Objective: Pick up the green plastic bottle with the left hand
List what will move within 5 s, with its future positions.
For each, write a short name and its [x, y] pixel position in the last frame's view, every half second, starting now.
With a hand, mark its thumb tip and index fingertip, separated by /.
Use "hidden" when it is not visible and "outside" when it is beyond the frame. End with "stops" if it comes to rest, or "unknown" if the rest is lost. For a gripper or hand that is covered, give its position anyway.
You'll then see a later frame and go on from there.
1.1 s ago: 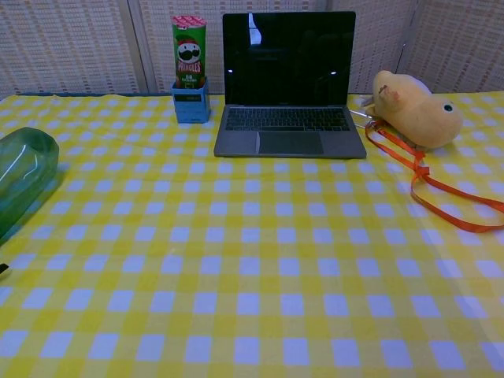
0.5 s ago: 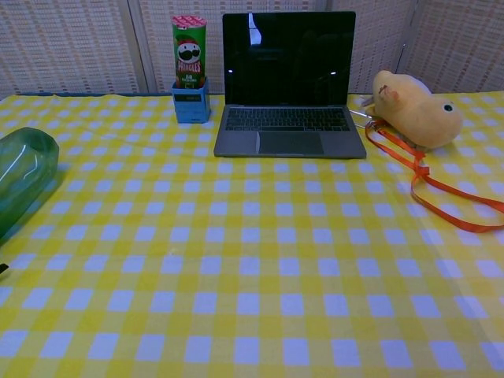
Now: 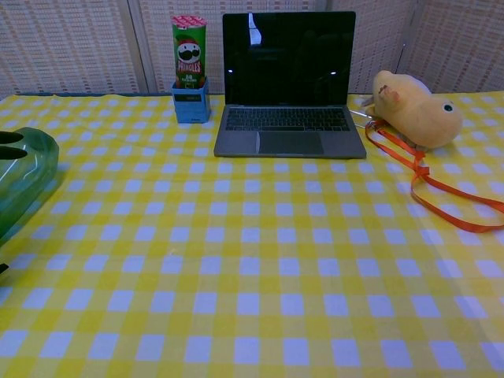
green plastic spray bottle: [11, 187] [11, 187] [13, 184] [13, 184] [22, 196] [39, 195] [52, 186] stops
left robot hand: [0, 224]/[27, 154] [0, 240]/[23, 171] [0, 246]/[13, 175] [0, 253]/[5, 183] [1, 255]/[41, 174] [56, 239]/[96, 159] [80, 208]/[114, 125] [58, 194]/[86, 109] [45, 216]/[82, 159] [57, 218]/[90, 173] [67, 215]/[92, 180]

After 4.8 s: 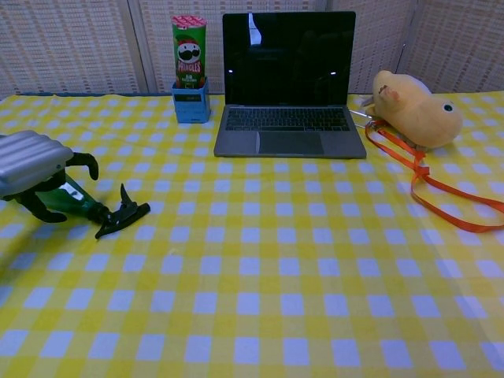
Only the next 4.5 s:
green plastic spray bottle: [52, 186] [52, 182] [48, 162] [41, 117] [37, 125] [34, 138] [33, 143] stops
left robot hand: [66, 218]/[95, 179] [68, 210]/[87, 181] [63, 177]/[71, 146] [33, 101]/[29, 69] [11, 85]/[13, 56] [10, 95]/[15, 67] [8, 105]/[25, 75] outside outside outside

